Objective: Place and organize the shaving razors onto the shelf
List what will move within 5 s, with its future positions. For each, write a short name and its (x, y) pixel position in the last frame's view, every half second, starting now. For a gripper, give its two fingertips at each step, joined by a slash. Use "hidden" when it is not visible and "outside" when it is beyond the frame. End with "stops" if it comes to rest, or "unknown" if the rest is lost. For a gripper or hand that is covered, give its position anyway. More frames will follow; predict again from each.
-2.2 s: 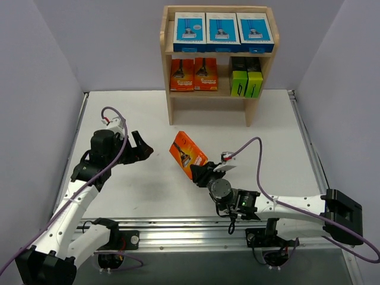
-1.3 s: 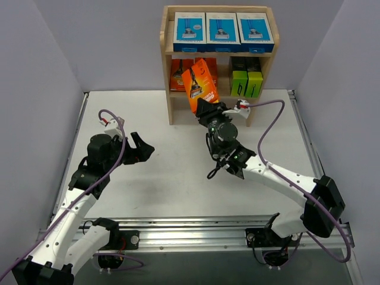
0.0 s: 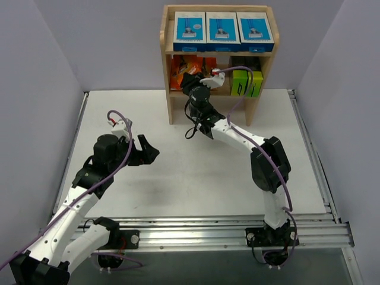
robot's right gripper: (185, 74)/(190, 77) (182, 74)/(185, 77) (180, 73)/(183, 76) (173, 76)/(178, 80) (171, 76)/(177, 81) (171, 77)/(177, 82) (171, 77)/(177, 83) (172, 78)/(179, 86) (173, 79)/(181, 88) (172, 81)/(182, 92) (178, 85)/(186, 94)

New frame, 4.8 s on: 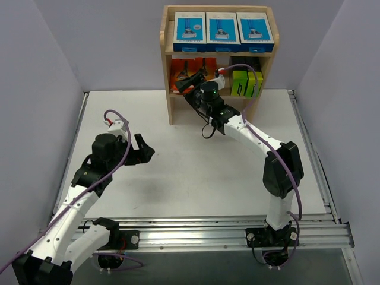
robot's right gripper: (176, 83)/(185, 94) (182, 87)/(188, 95) (185, 90)/(187, 92) (186, 88)/(187, 89) (182, 87)/(183, 88) (181, 87)/(182, 88) (181, 86)/(181, 87) (180, 84)/(182, 89) (179, 84)/(183, 92) (182, 89)/(189, 99) (195, 119)/(209, 123)

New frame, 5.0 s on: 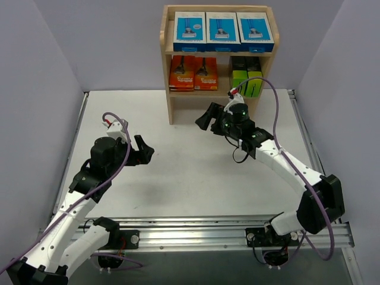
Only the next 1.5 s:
robot's left gripper: (135, 150)/(153, 150) (126, 149)/(146, 151) (119, 150)/(141, 153) (119, 150)/(140, 152)
robot's right gripper: (197, 121)/(212, 125) (239, 130)/(262, 134) (245, 140)/(269, 146) (247, 141)/(270, 148)

